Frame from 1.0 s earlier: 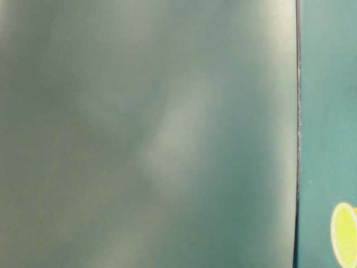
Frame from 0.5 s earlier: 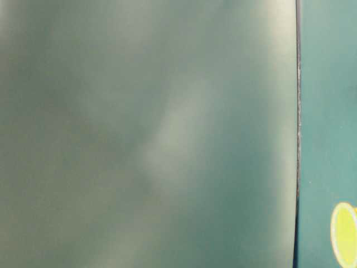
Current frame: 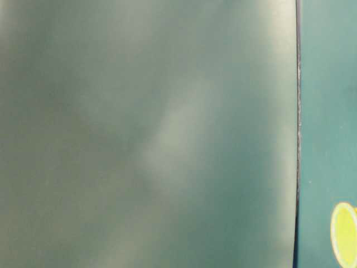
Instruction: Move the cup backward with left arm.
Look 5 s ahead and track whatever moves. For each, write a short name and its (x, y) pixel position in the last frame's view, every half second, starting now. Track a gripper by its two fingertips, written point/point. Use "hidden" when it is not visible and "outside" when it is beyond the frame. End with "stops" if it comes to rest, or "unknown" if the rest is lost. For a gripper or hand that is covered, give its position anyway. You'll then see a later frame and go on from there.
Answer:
yellow plastic cup: (353, 234) (353, 234) (353, 234) (353, 234) (352, 230) (352, 224) (349, 220) (341, 214) (328, 208) (313, 202) (298, 195)
black robot gripper: outside outside outside (351, 248)/(356, 267) (348, 232)/(356, 256) (343, 219)/(356, 239) (340, 217)/(356, 233) (330, 211)/(354, 214) (319, 205)/(342, 200) (305, 196)/(322, 191) (290, 187)/(301, 182)

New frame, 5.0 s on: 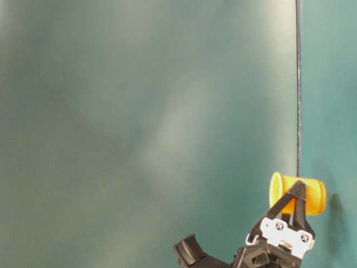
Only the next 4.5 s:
yellow plastic cup: (298, 195) (292, 194) (287, 193) (282, 192) stops
black robot gripper: (290, 186)/(300, 182) (286, 185)/(294, 181) (283, 184)/(288, 180) (279, 183)/(283, 179) stops

